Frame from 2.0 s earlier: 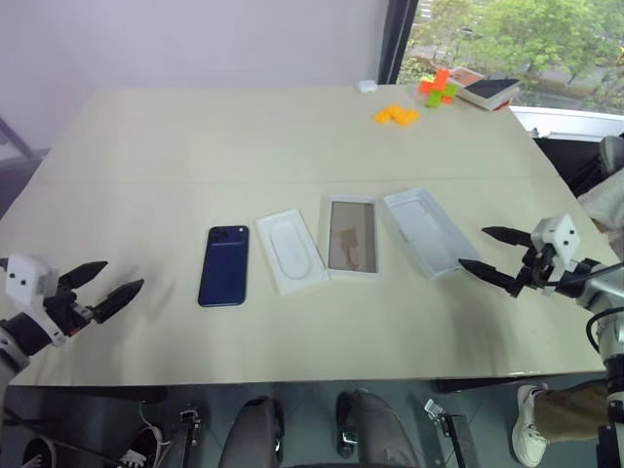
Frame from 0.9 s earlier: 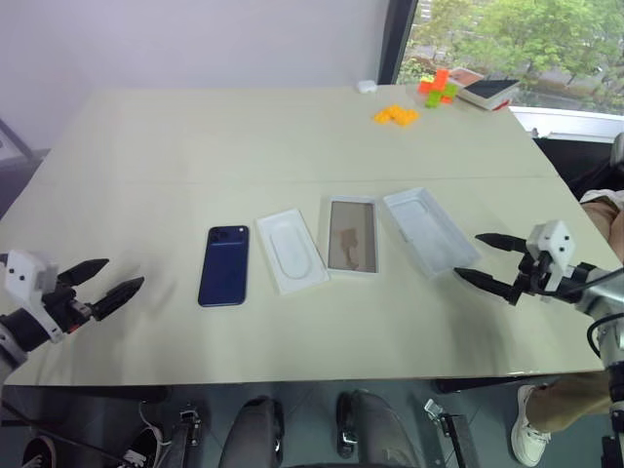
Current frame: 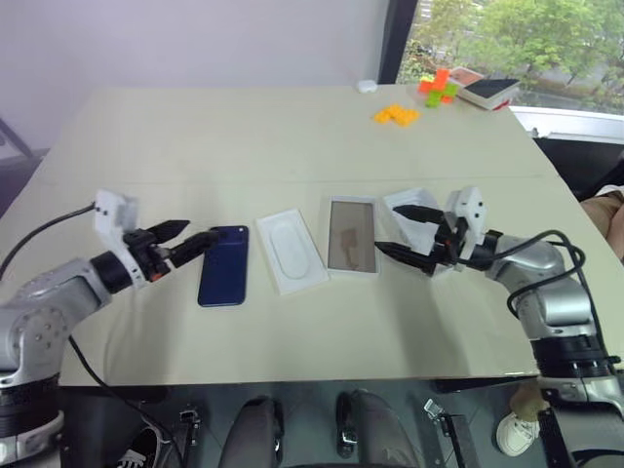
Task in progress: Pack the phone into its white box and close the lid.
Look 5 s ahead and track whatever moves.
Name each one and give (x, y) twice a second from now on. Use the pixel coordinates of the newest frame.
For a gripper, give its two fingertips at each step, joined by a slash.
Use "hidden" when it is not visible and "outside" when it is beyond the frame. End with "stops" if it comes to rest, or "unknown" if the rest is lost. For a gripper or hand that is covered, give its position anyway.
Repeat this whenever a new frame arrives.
white insert tray: (292, 251) (292, 251) (292, 251) (293, 251) (295, 251) (294, 250) (285, 242) (264, 214) (274, 199) (306, 201) (321, 217)
white box base: (352, 236) (352, 236) (352, 236) (354, 236) (354, 236) (354, 236) (355, 236) (357, 236) (361, 239) (339, 251) (330, 258)
white box lid: (430, 233) (430, 233) (430, 233) (430, 233) (430, 233) (430, 233) (430, 233) (433, 231) (441, 227) stops
left gripper: (190, 221)/(220, 233) (244, 234)/(277, 244) (277, 248)/(289, 243) (277, 250)/(295, 240) (278, 254)/(288, 250) (278, 251)/(283, 249) (267, 245)/(270, 243) (246, 218)/(249, 216) (255, 204)/(258, 201) (287, 204)/(290, 202) (301, 219)/(304, 217)
right gripper: (392, 208)/(373, 244) (387, 209)/(369, 242) (388, 207)/(369, 240) (387, 205)/(368, 238) (386, 204)/(367, 237) (385, 203)/(365, 236) (379, 209)/(359, 243) (356, 237)/(345, 270) (349, 265)/(344, 276) (329, 284)/(326, 290) (314, 279)/(313, 312)

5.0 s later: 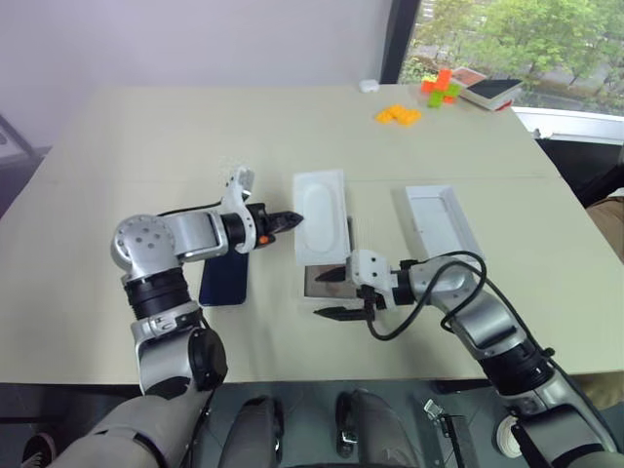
white insert tray: (321, 217) (331, 230) (328, 250) (330, 255) (331, 256) (331, 258) (332, 258) (327, 259) stops
left gripper: (301, 219)/(304, 217) (312, 228)/(315, 226) (313, 241)/(317, 239) (306, 230)/(314, 224) (220, 202)/(245, 216) (211, 200)/(236, 216) (205, 209)/(232, 226) (195, 236)/(213, 242) (193, 256)/(204, 249) (208, 259)/(221, 251) (219, 262)/(234, 253)
right gripper: (314, 279)/(313, 312) (366, 258)/(365, 287) (371, 229)/(365, 255) (362, 219)/(353, 246) (321, 237)/(320, 240) (317, 259)/(316, 261) (325, 258)/(325, 261) (300, 246)/(300, 249) (266, 245)/(265, 248) (248, 256)/(248, 259) (250, 256)/(250, 259)

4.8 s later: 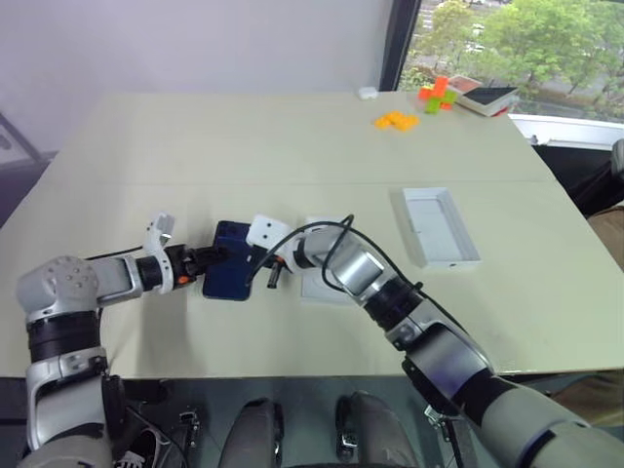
dark blue phone: (231, 260) (232, 260) (234, 258) (225, 258) (236, 248) (243, 237) (247, 231) (252, 230) (256, 231) (272, 239) (291, 250)
white insert tray: (327, 259) (327, 259) (327, 259) (325, 259) (326, 259) (327, 258) (326, 256) (319, 257) (311, 261) stops
white box base: (327, 261) (327, 261) (327, 261) (325, 261) (326, 261) (327, 260) (326, 258) (319, 259) (311, 263) stops
left gripper: (216, 261)/(232, 252) (224, 263)/(237, 254) (230, 263)/(238, 258) (226, 262)/(232, 257) (236, 252)/(242, 247) (243, 241)/(249, 236) (246, 235)/(252, 230) (251, 234)/(257, 229) (257, 233)/(263, 228) (272, 243)/(278, 238) (289, 253)/(295, 249)
right gripper: (250, 256)/(250, 259) (251, 256)/(251, 259) (253, 255)/(253, 258) (251, 227)/(250, 230) (296, 262)/(293, 282) (322, 277)/(320, 305) (325, 283)/(325, 302) (317, 286)/(316, 304) (305, 286)/(303, 315) (340, 262)/(335, 292) (354, 257)/(348, 285)

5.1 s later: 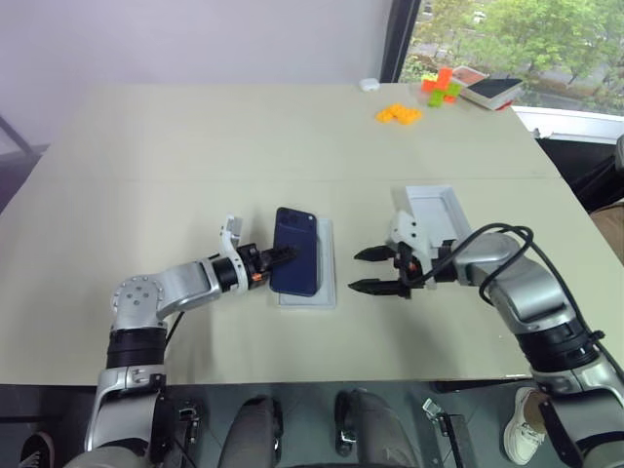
dark blue phone: (294, 252) (292, 254) (295, 257) (302, 260) (304, 262) (307, 262) (305, 262) (305, 262) (308, 262) (315, 262) (338, 265)
white insert tray: (307, 262) (307, 262) (307, 262) (307, 262) (306, 262) (308, 262) (306, 262) (306, 262) (309, 262) (316, 262) (339, 265)
white box base: (307, 264) (307, 264) (307, 264) (307, 264) (307, 264) (307, 264) (307, 264) (307, 264) (309, 264) (316, 264) (339, 267)
white box lid: (443, 226) (443, 226) (443, 226) (443, 226) (443, 226) (443, 226) (443, 226) (443, 226) (445, 227) (451, 229) (455, 231)
left gripper: (293, 255)/(298, 251) (292, 254)/(305, 241) (293, 258)/(311, 251) (287, 261)/(304, 256) (270, 244)/(286, 237) (223, 217)/(252, 229) (227, 225)/(256, 239) (241, 242)/(268, 263) (262, 255)/(269, 261) (284, 256)/(286, 259) (309, 259)/(311, 261)
right gripper: (354, 257)/(348, 286) (345, 252)/(339, 280) (340, 248)/(333, 276) (333, 251)/(327, 279) (330, 238)/(323, 266) (309, 234)/(303, 252) (315, 249)/(314, 252) (340, 252)/(339, 255) (342, 258)/(341, 261) (344, 259)/(343, 262) (364, 262)/(363, 265)

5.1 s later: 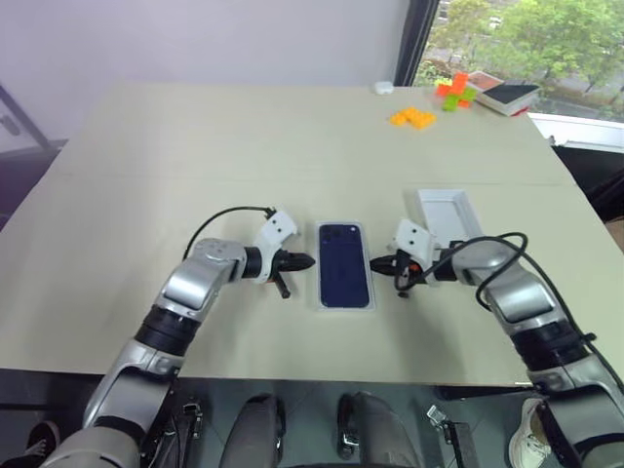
dark blue phone: (343, 266) (361, 270) (373, 272) (371, 271) (369, 270) (368, 269) stops
white insert tray: (344, 266) (362, 270) (374, 272) (372, 271) (370, 270) (369, 269) (369, 269) (369, 269) (366, 269) stops
white box base: (344, 267) (362, 272) (374, 274) (372, 273) (370, 272) (369, 271) (369, 271) (369, 271) (366, 271) stops
white box lid: (455, 231) (459, 233) (459, 233) (456, 232) (454, 230) (449, 228) (449, 228) (449, 228) (449, 227) (420, 200) (345, 139)
left gripper: (314, 259)/(316, 262) (331, 261)/(333, 264) (343, 262)/(345, 265) (313, 242)/(321, 252) (282, 223)/(296, 238) (257, 209)/(277, 229) (256, 202)/(277, 222) (259, 201)/(281, 219) (260, 200)/(283, 217) (256, 198)/(280, 214) (248, 192)/(272, 208)
right gripper: (370, 262)/(369, 265) (388, 268)/(388, 271) (400, 269)/(400, 272) (413, 249)/(405, 259) (427, 229)/(409, 246) (439, 216)/(411, 231) (419, 215)/(407, 222) (411, 221)/(404, 228) (409, 218)/(409, 227) (391, 191)/(395, 196) (343, 134)/(338, 127)

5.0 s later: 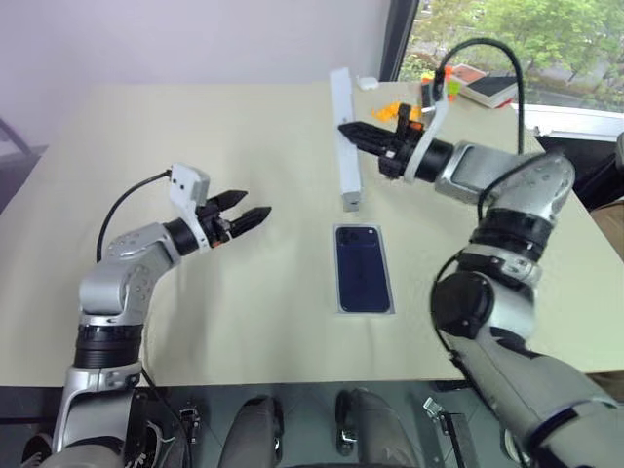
white box lid: (345, 139) (309, 204) (306, 243) (315, 250) (321, 253) (330, 255) (333, 257) (336, 259) (338, 260) stops
left gripper: (248, 192)/(272, 208) (243, 183)/(267, 196) (258, 206)/(277, 217) (292, 229)/(294, 232) (308, 231)/(310, 234) (315, 229)/(317, 232) (304, 222)/(306, 225) (294, 215)/(296, 217) (293, 233)/(295, 236) (317, 246)/(319, 249) (341, 249)/(343, 252)
right gripper: (343, 134)/(338, 127) (308, 196)/(303, 190) (304, 231)/(300, 226) (314, 239)/(309, 231) (325, 252)/(314, 228) (343, 247)/(329, 230) (363, 234)/(349, 231) (383, 222)/(368, 232) (381, 233)/(380, 235) (377, 250)/(376, 253) (394, 254)/(393, 255)

